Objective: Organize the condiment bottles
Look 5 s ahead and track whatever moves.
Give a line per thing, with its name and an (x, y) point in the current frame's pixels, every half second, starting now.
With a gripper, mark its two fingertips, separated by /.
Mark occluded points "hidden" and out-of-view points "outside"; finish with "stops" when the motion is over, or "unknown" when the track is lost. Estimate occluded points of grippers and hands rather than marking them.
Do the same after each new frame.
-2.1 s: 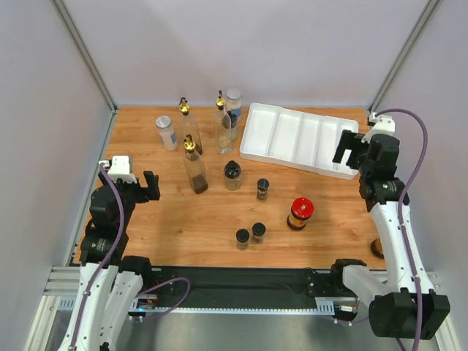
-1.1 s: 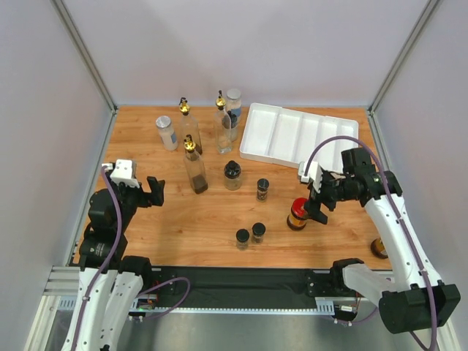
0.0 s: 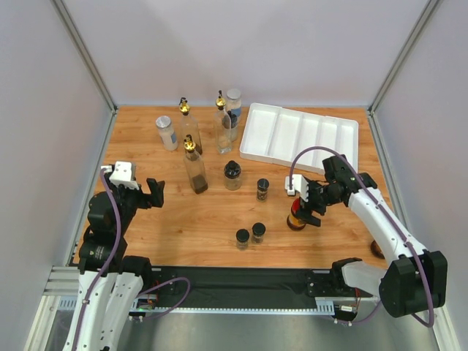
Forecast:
red-lidded sauce jar: (300, 214) (300, 214) (306, 202) (321, 174) (340, 148) (347, 136) (355, 124) (353, 127) stops
robot's right gripper: (299, 222)/(300, 199) (299, 219)/(301, 201) (302, 207)/(308, 191) (315, 176)/(328, 164) (339, 139)/(357, 135) (351, 121)/(369, 120) (350, 119)/(367, 119) (348, 122)/(364, 123) (351, 116)/(376, 114) (360, 164)/(386, 151) (377, 225)/(400, 209)

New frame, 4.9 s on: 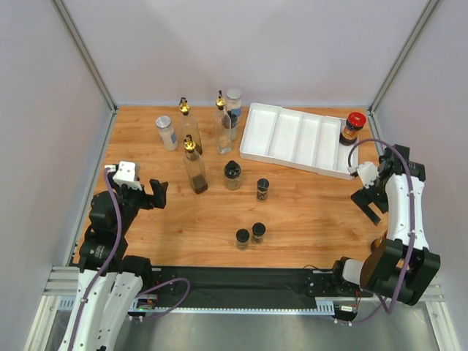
red-lidded sauce jar: (390, 242) (390, 242) (390, 242) (389, 232) (387, 208) (382, 170) (363, 142) (354, 139) (352, 143) stops
robot's left gripper: (140, 178)/(167, 182) (141, 178)/(168, 183) (142, 178)/(168, 183) (142, 178)/(169, 183) (142, 178)/(169, 183) (142, 178)/(169, 183) (142, 178)/(169, 183) (142, 178)/(169, 183) (143, 178)/(169, 183) (145, 178)/(171, 184) (155, 176)/(179, 181)
robot's right gripper: (376, 223)/(399, 207) (379, 244)/(402, 228) (381, 250)/(403, 235) (383, 245)/(399, 236) (385, 209)/(402, 202) (376, 167)/(393, 163) (358, 140)/(374, 135) (350, 138)/(365, 134) (347, 140)/(363, 136) (351, 135)/(375, 128) (341, 153)/(367, 146)

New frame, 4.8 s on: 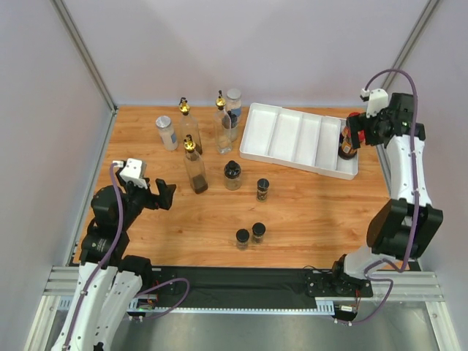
gold-spout glass bottle with dark sauce: (195, 167) (195, 167) (195, 167) (195, 167) (195, 166) (193, 163) (194, 158) (201, 146) (218, 134) (240, 123) (256, 108)
robot's left gripper: (150, 179)/(175, 185) (159, 176)/(182, 181) (169, 166)/(191, 173) (179, 151)/(198, 159) (190, 145)/(200, 150) (190, 145)/(197, 149) (190, 135)/(197, 139) (197, 124)/(204, 129) (216, 111)/(223, 117) (242, 98)/(249, 104) (259, 85)/(266, 90)
robot's right gripper: (352, 141)/(379, 134) (326, 164)/(350, 155) (309, 182)/(328, 170) (309, 182)/(327, 169) (309, 183)/(327, 169) (309, 183)/(328, 169) stops

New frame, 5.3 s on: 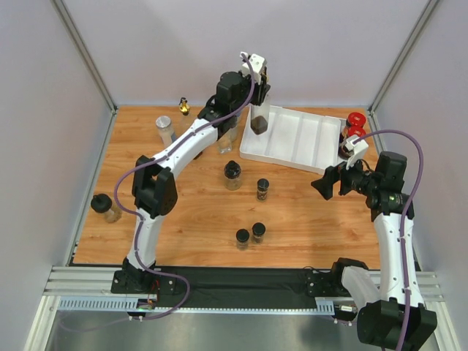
robot's left gripper: (263, 81)/(270, 85) (262, 79)/(269, 81) (261, 78)/(268, 80) (259, 80)/(270, 85) (255, 75)/(273, 82) (255, 64)/(274, 71) (249, 56)/(271, 65) (195, 91)/(223, 105) (157, 157)/(185, 170) (151, 172)/(178, 183) (148, 175)/(176, 186)
robot's right gripper: (312, 182)/(332, 170) (313, 182)/(333, 170) (313, 182)/(334, 170) (313, 182)/(334, 170) (314, 182)/(335, 170) (315, 181)/(336, 169) (314, 182)/(336, 169) (308, 185)/(325, 170) (301, 174)/(315, 152) (273, 158)/(282, 133) (258, 154)/(266, 129)

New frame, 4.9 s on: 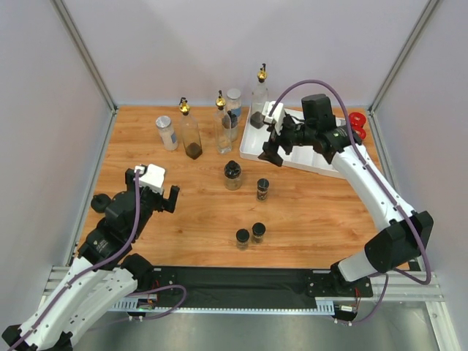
clear gold-spout glass bottle: (223, 125) (223, 125) (223, 125) (223, 125) (223, 125) (224, 123) (226, 118) (231, 114) (247, 104) (261, 101) (258, 108)
robot's right gripper: (260, 156)/(268, 131) (254, 152)/(262, 127) (245, 143)/(255, 121) (220, 121)/(236, 105) (212, 113)/(229, 101) (213, 108)/(219, 103) (215, 100)/(221, 95) (224, 95)/(230, 91) (240, 81)/(246, 76) (253, 79)/(260, 75) (252, 90)/(258, 86)

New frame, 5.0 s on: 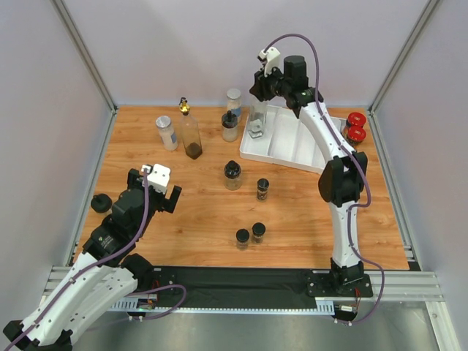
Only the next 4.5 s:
robot's left gripper: (148, 176)/(175, 187) (148, 176)/(175, 187) (148, 176)/(175, 187) (149, 176)/(176, 188) (157, 176)/(183, 189) (162, 158)/(189, 168) (165, 126)/(191, 129) (172, 120)/(194, 122) (178, 110)/(195, 112) (184, 107)/(193, 109)
robot's right gripper: (252, 90)/(258, 86) (256, 93)/(262, 89) (253, 100)/(268, 90) (256, 103)/(273, 88) (276, 140)/(294, 122) (287, 186)/(303, 167) (292, 185)/(309, 167) stops

